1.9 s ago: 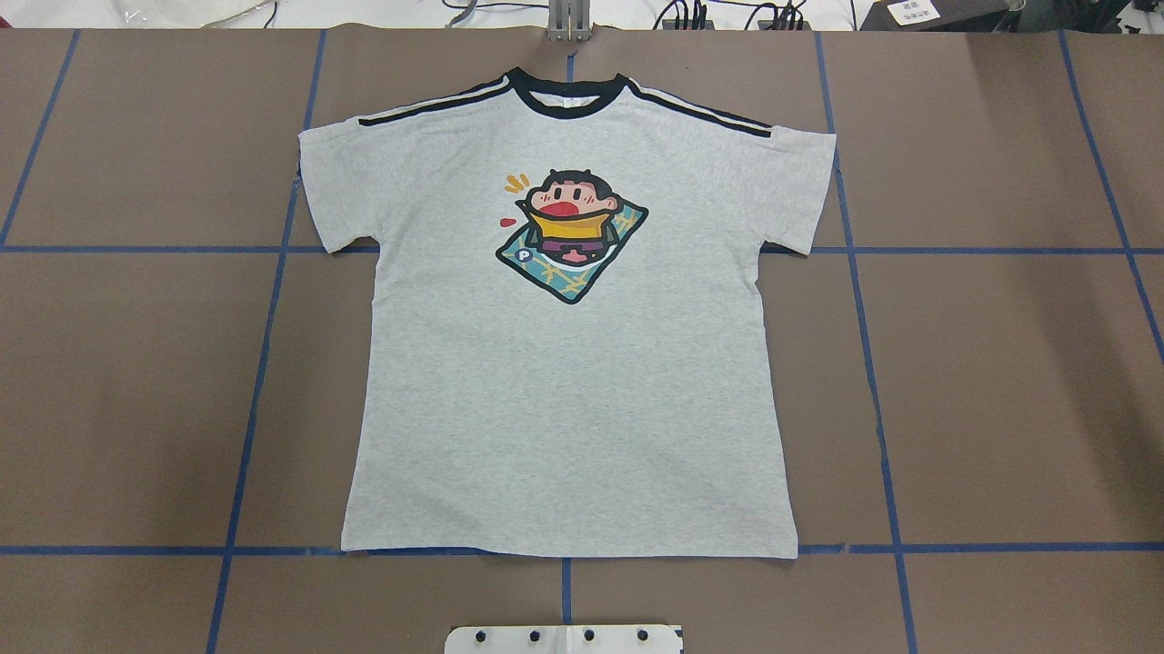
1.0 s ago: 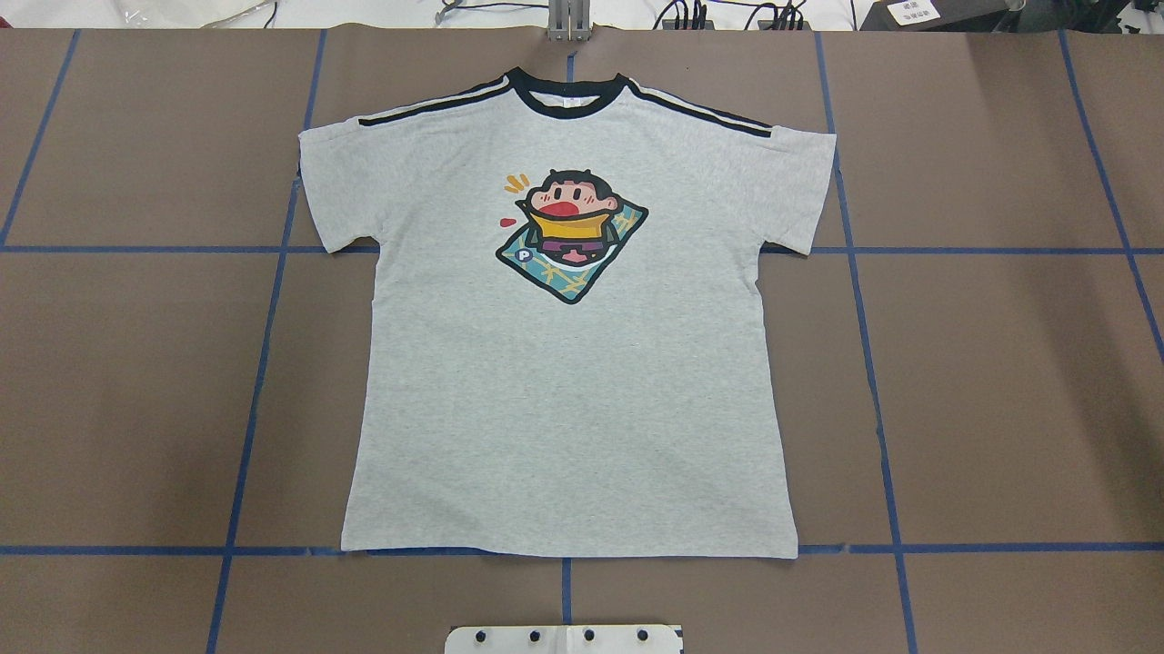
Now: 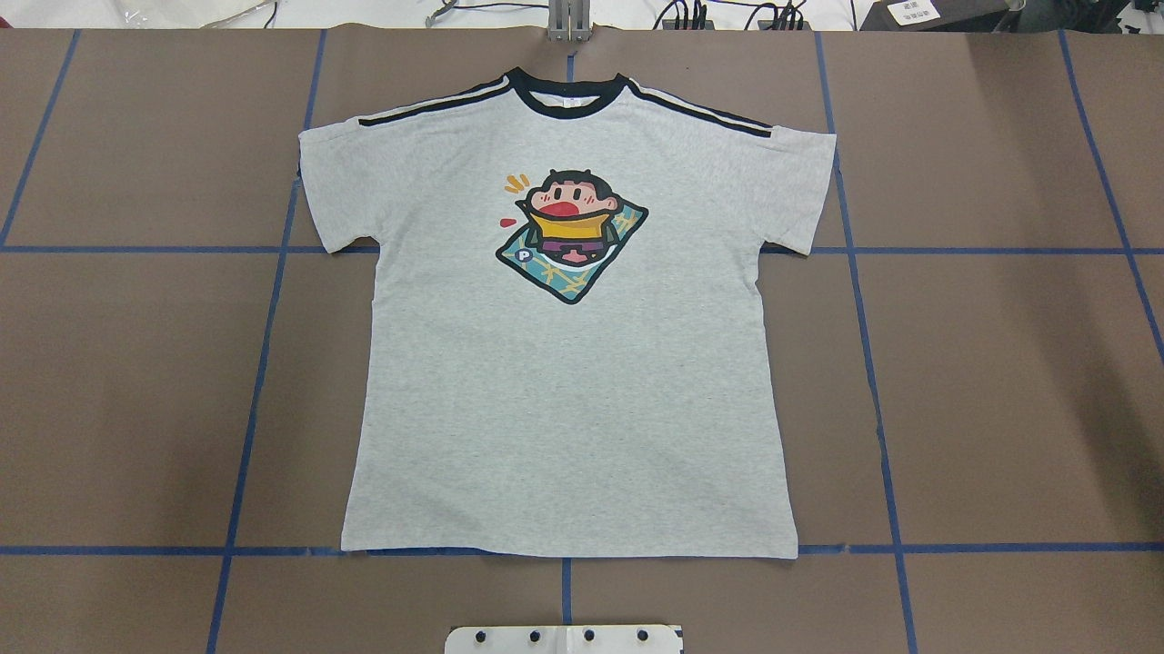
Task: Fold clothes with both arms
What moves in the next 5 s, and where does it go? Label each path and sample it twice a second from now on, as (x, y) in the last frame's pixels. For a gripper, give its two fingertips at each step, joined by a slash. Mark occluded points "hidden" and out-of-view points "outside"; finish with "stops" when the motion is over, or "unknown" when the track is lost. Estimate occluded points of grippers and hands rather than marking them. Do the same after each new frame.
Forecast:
robot's right gripper: outside (1049, 195)/(1115, 197) (909, 140)/(970, 148) (836, 122)/(893, 132) (812, 128)/(866, 137) (806, 139)/(855, 146) (813, 141)/(843, 145) (815, 133)/(816, 133) (747, 131)/(747, 131) (704, 122)/(704, 122) (695, 120)/(696, 120)

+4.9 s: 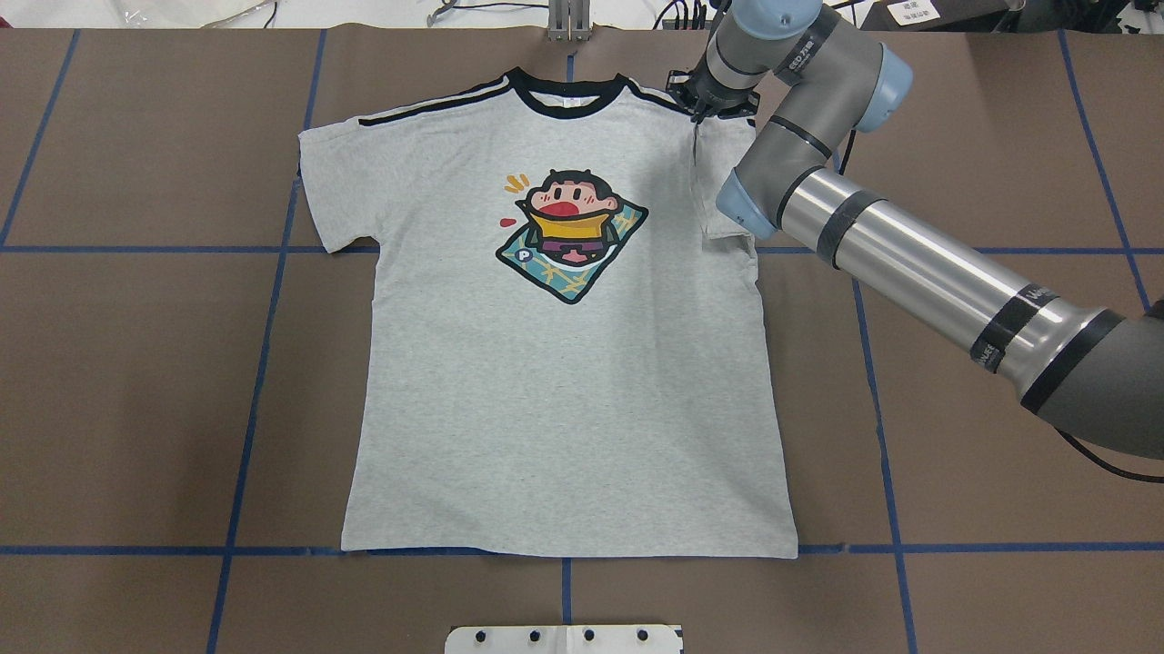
robot's left gripper: outside outside (5, 162)/(70, 171) (164, 135)/(224, 136) (222, 117)/(268, 116) (265, 124)/(301, 123) (288, 138)/(316, 137) (297, 142)/(316, 142) (314, 137)/(314, 137) (373, 108)/(374, 108) (456, 129)/(457, 129)
robot's right gripper: (696, 119)/(697, 119) (671, 114)/(701, 122) (674, 107)/(734, 125) (770, 145)/(833, 169) (825, 181)/(889, 205) (839, 190)/(903, 215) stops

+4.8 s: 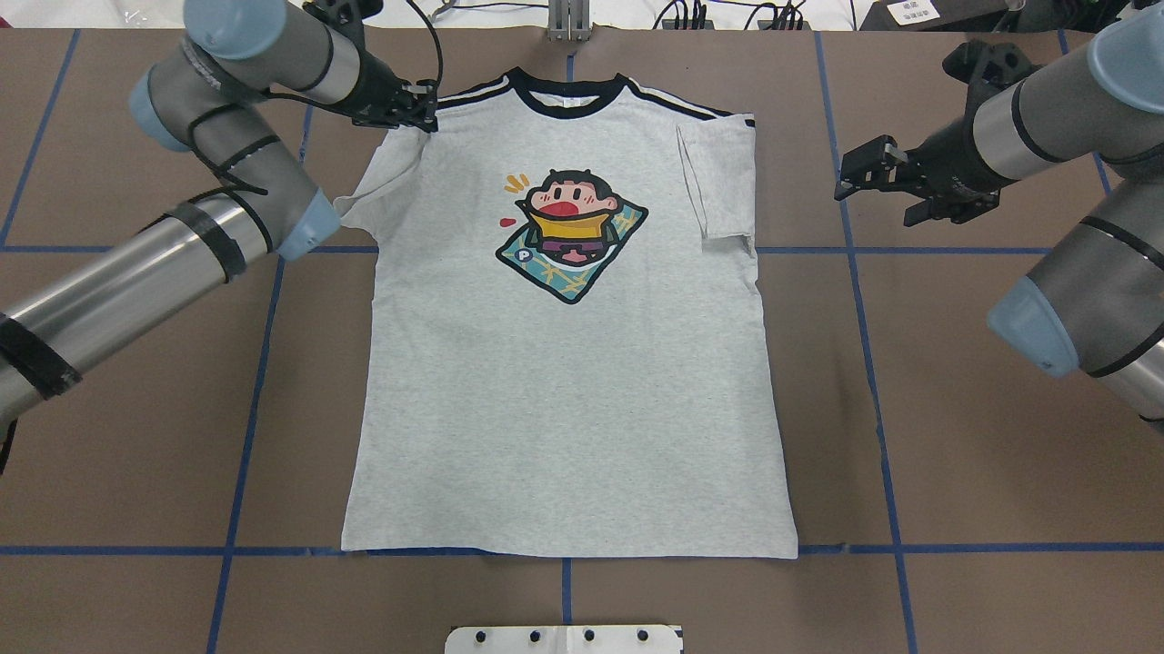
robot's left gripper: (435, 127)/(436, 126) (458, 128)/(460, 128) (455, 126)/(466, 123) (440, 145)/(475, 138) (404, 226)/(445, 218) (384, 274)/(426, 267) (389, 286)/(431, 280) (388, 290)/(430, 283) (388, 291)/(430, 284) (387, 292)/(429, 286) (389, 317)/(431, 310)
robot's right gripper: (838, 195)/(902, 218) (836, 198)/(900, 221) (822, 205)/(887, 227) (770, 244)/(834, 272) (736, 390)/(800, 430) (746, 490)/(804, 539) (764, 514)/(816, 565) (761, 525)/(812, 575) (764, 526)/(811, 573) (775, 534)/(796, 555) (790, 535)/(792, 537)

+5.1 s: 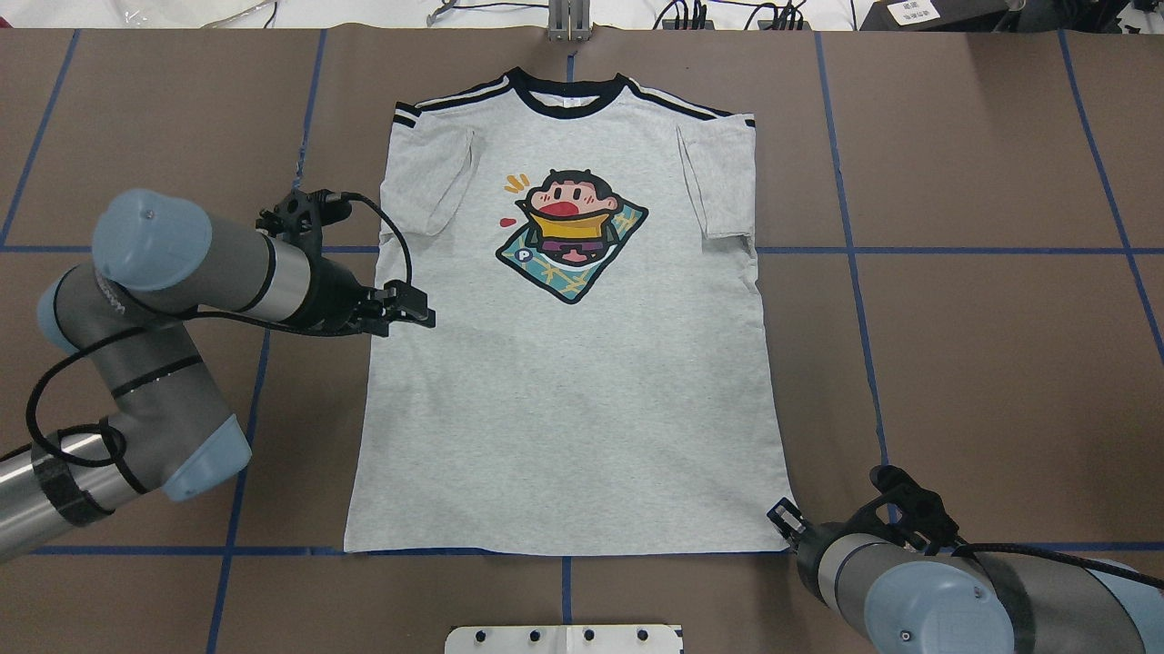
grey printed t-shirt: (571, 329) (578, 334) (582, 338) (582, 338) (585, 341) (591, 349) (598, 358) (597, 323) (595, 287) (591, 255) (584, 241)
robot's left gripper: (389, 332)/(433, 324) (350, 461)/(408, 447) (344, 551)/(401, 535) (347, 565)/(399, 552) (353, 567)/(395, 556) (375, 564)/(376, 564) (385, 583)/(386, 583) (379, 540)/(380, 540) (398, 326)/(399, 326) (383, 205)/(384, 205) (385, 170)/(385, 170)
robot's right gripper: (792, 536)/(794, 537) (808, 546)/(810, 548) (815, 548)/(816, 550) (817, 548)/(819, 549) (817, 548)/(818, 549) (817, 545)/(818, 546) (845, 554)/(846, 555) (854, 493)/(855, 495) (774, 320)/(776, 322) (773, 213)/(775, 215) (765, 177)/(766, 178)

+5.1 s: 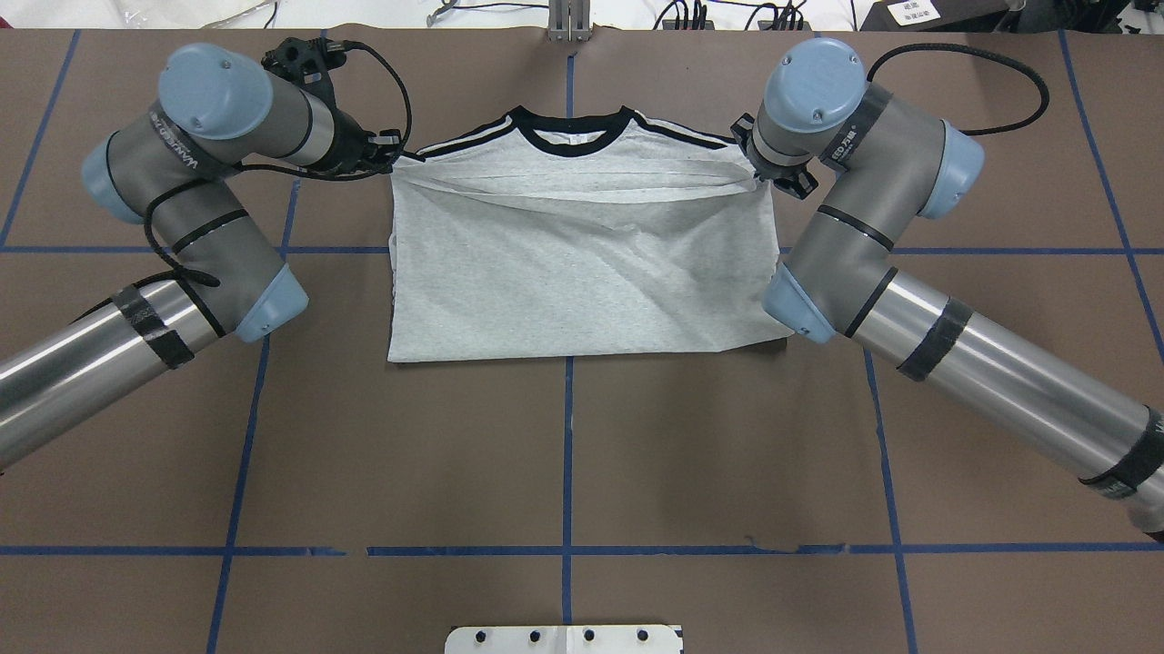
grey printed t-shirt: (584, 240) (582, 233) (580, 231) (580, 231) (580, 231) (580, 231) (580, 231) (580, 231) (583, 232) (616, 276) (658, 364)
robot's left gripper: (387, 167)/(388, 167) (393, 158)/(394, 157) (387, 154)/(390, 153) (356, 138)/(386, 136) (337, 152)/(370, 149) (333, 163)/(366, 160) (333, 164)/(365, 161) (334, 163)/(366, 160) (336, 162)/(368, 158) (339, 165)/(371, 161) (366, 224)/(401, 214)
robot's right gripper: (763, 175)/(765, 176) (761, 164)/(762, 165) (758, 151)/(759, 152) (740, 120)/(766, 145) (765, 186)/(808, 231) (754, 266)/(796, 311) (758, 293)/(797, 335) (764, 308)/(790, 336) (781, 327)/(782, 329) (798, 372)/(799, 373) (803, 553)/(804, 555)

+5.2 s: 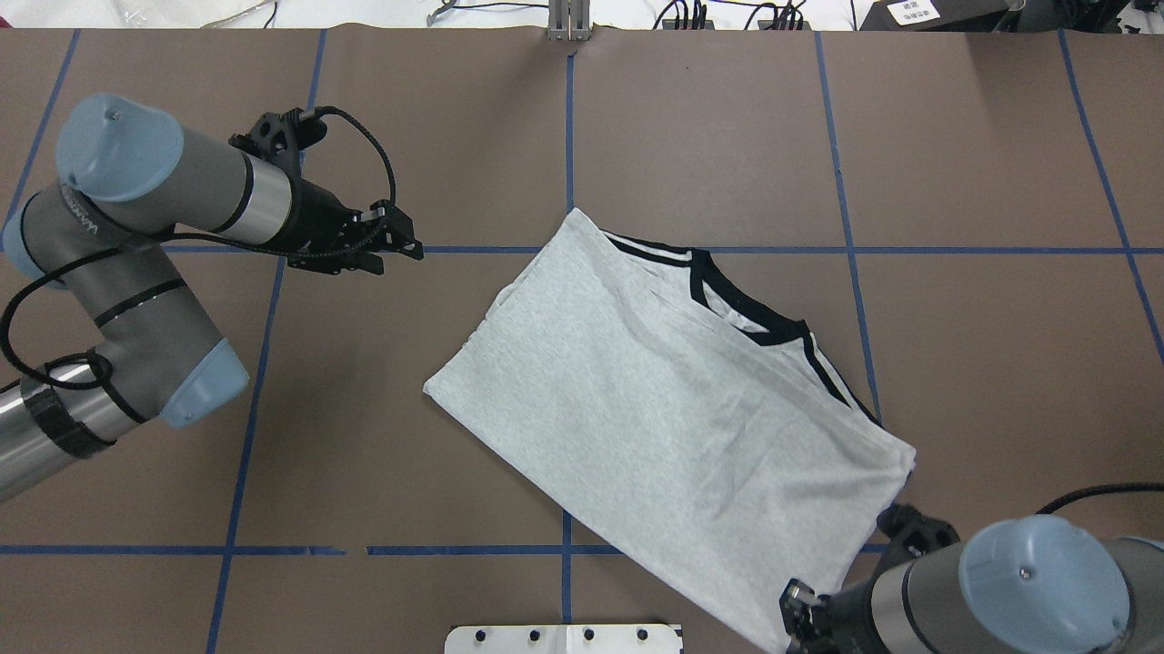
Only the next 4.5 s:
grey printed t-shirt: (677, 425) (687, 478) (687, 478) (687, 478) (685, 476) (678, 471) (630, 434) (585, 360) (573, 341) (566, 333)
robot's left gripper: (385, 270)/(422, 257) (423, 396)/(466, 374) (433, 452)/(477, 428) (433, 462)/(473, 443) (434, 452)/(464, 437) (440, 423)/(441, 423) (421, 314)/(421, 314) (438, 177)/(438, 177) (434, 142)/(456, 135) (428, 151)/(457, 141)
robot's right gripper: (795, 647)/(797, 648) outside (782, 531)/(841, 598) (818, 421)/(867, 491) (822, 415)/(870, 485) (820, 414)/(868, 483) (811, 414)/(858, 484) (769, 398)/(816, 468) (712, 381)/(757, 449) (647, 400)/(693, 464)

